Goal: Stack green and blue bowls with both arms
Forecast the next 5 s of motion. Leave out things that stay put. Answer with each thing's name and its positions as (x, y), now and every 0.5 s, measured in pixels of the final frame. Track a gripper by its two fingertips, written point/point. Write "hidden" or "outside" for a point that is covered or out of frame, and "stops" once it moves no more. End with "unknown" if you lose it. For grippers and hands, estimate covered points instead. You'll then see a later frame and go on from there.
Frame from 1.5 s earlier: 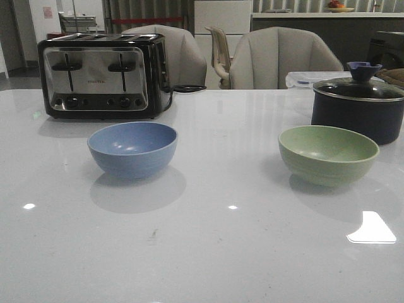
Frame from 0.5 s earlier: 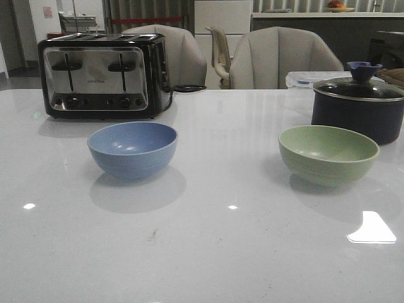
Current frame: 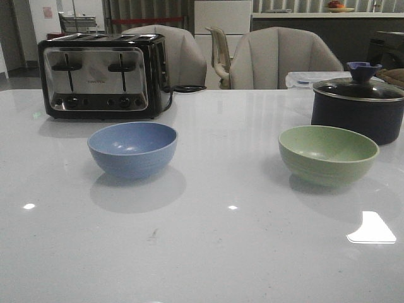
green bowl: (328, 155) (328, 155) (328, 155) (328, 155) (328, 155) (311, 156) (273, 159) (234, 162) (218, 173) (215, 181) (215, 181)
robot's right gripper: outside outside outside outside (383, 126)/outside (356, 160)/(388, 164) (361, 164)/(375, 166) (274, 156)/(287, 156) (249, 173)/(266, 174) (245, 139)/(272, 141) (326, 35)/(358, 30)

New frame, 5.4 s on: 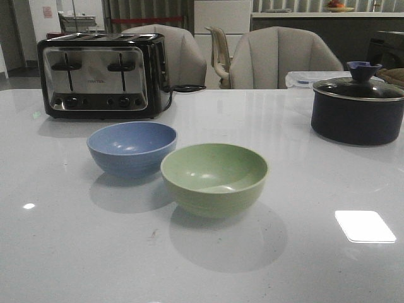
blue bowl: (133, 150) (133, 150) (133, 150) (133, 149) (138, 137) (151, 89) (193, 117) (215, 155) (214, 160) stops
robot's left gripper: outside outside/(37, 76) (75, 120)/(107, 126) (92, 155)/(115, 160) (99, 144)/(106, 146) (84, 61)/(93, 62) (173, 110)/(181, 112) (180, 140)/(205, 146) (154, 47)/(189, 50) outside outside

